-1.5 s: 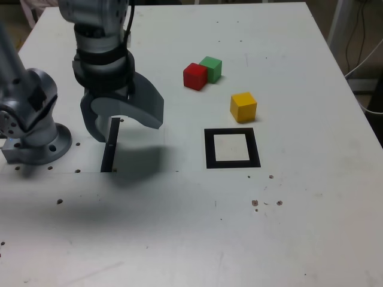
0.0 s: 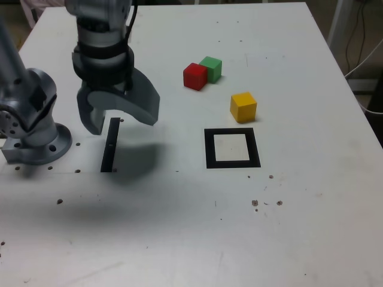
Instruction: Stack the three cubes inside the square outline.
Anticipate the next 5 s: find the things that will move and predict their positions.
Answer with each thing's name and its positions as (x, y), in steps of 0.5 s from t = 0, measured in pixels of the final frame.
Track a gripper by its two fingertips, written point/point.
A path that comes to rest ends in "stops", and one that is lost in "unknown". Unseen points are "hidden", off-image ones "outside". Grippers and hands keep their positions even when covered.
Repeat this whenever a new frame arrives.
red cube: (195, 77) (195, 77) (195, 77) (195, 77) (195, 77) (195, 77) (192, 76) (189, 76) (187, 78) (180, 73) (169, 79)
gripper: (156, 131)/(103, 124) (169, 108)/(118, 100) (182, 94)/(135, 81) (194, 93)/(152, 77) (204, 96)/(164, 80) (204, 104)/(171, 87) (193, 101)/(165, 86) (189, 94)/(174, 87) (190, 95)/(180, 90) (186, 96)/(176, 92) (168, 99)/(156, 96)

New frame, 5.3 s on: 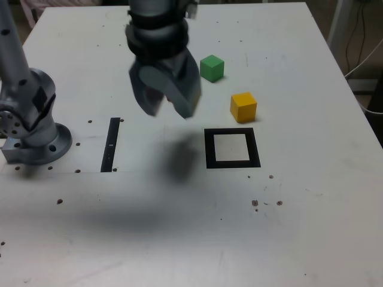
red cube: (171, 89) (207, 111) (222, 121) (233, 130) (232, 132) (230, 136) (230, 144) stops
gripper: (178, 113)/(167, 111) (212, 136)/(201, 136) (230, 151)/(218, 151) (238, 152)/(224, 151) (234, 153)/(220, 152) (233, 159)/(219, 159) (235, 167)/(217, 166) (268, 163)/(218, 160) (265, 156)/(213, 153) (265, 142)/(209, 142) (242, 121)/(186, 115)

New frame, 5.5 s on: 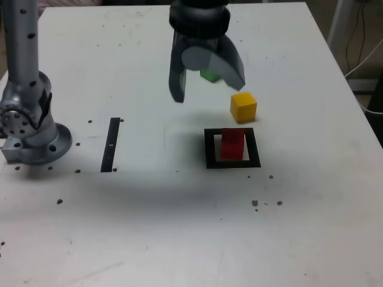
yellow cube: (244, 107) (244, 107) (244, 107) (243, 107) (242, 108) (240, 101) (238, 94) (235, 92) (231, 108) (230, 121) (231, 126)
gripper: (237, 102)/(184, 95) (263, 101)/(214, 101) (263, 108)/(223, 108) (263, 113)/(227, 113) (255, 117)/(227, 117) (245, 118)/(232, 118) (255, 107)/(241, 109) (237, 101)/(221, 101) (229, 113)/(213, 113) (234, 131)/(218, 131) (236, 136)/(221, 136)

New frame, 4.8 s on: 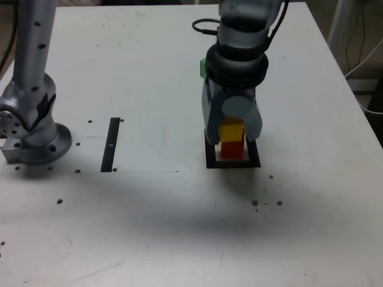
gripper: (236, 136)/(221, 136) (250, 137)/(221, 136) (268, 139)/(221, 137) (268, 128)/(214, 128) (239, 96)/(186, 92) (222, 65)/(175, 66) (228, 31)/(185, 42) (235, 50)/(195, 56) (230, 50)/(192, 56) (226, 58)/(190, 62) (227, 72)/(195, 75)

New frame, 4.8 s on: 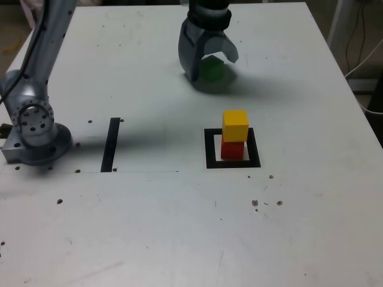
green cube: (212, 69) (213, 69) (215, 69) (217, 68) (215, 61) (217, 53) (216, 61) (219, 70) (221, 80) (228, 91) (234, 97)
gripper: (227, 71)/(193, 74) (233, 71)/(202, 74) (227, 78)/(203, 80) (223, 75)/(209, 77) (216, 64)/(208, 65) (222, 59)/(212, 60) (216, 66)/(205, 67) (226, 85)/(213, 85) (222, 93)/(209, 93) (235, 105)/(221, 103) (237, 109)/(224, 108)

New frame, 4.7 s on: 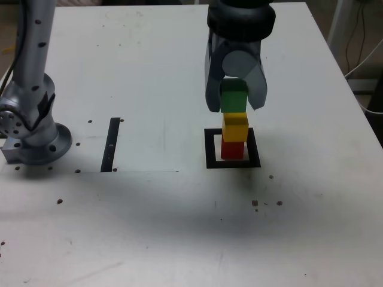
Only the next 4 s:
green cube: (233, 96) (234, 99) (235, 102) (235, 104) (235, 106) stops
gripper: (237, 106)/(224, 105) (237, 112)/(224, 111) (237, 111)/(223, 109) (236, 112)/(222, 110) (247, 115)/(223, 112) (273, 121)/(222, 114) (275, 113)/(220, 107) (263, 86)/(204, 84) (228, 74)/(165, 72)

